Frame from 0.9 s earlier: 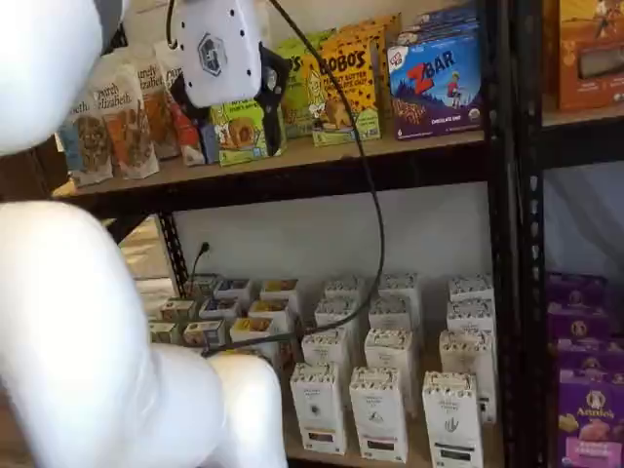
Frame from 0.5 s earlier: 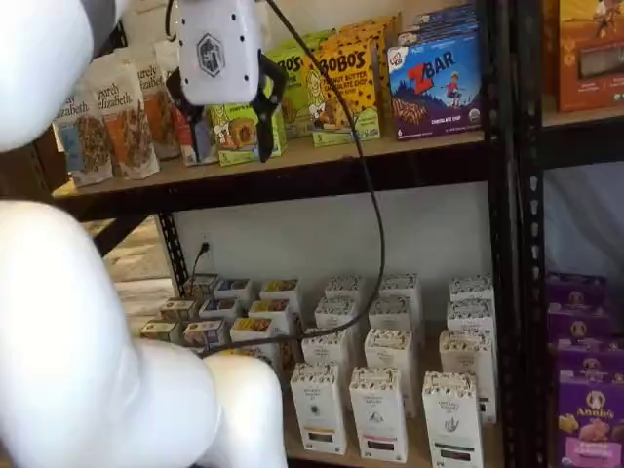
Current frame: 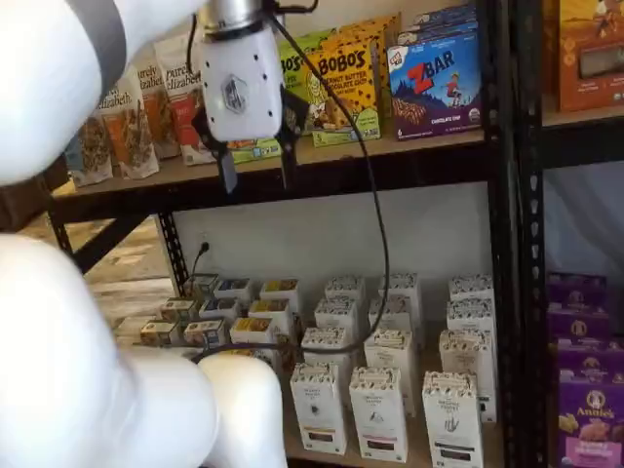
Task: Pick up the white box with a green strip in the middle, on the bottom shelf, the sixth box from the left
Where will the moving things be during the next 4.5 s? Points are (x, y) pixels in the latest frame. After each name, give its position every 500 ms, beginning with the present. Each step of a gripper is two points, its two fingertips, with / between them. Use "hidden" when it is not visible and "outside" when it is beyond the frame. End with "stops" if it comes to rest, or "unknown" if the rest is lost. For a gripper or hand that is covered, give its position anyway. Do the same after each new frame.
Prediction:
gripper: (231, 180)/(286, 178) (264, 233)/(316, 230) (286, 274)/(336, 272) (304, 311)/(351, 310) (319, 351)/(365, 352) (327, 377)/(371, 379) (337, 380)/(379, 380) (356, 386)/(397, 385) (383, 389)/(423, 388) (403, 381)/(443, 380)

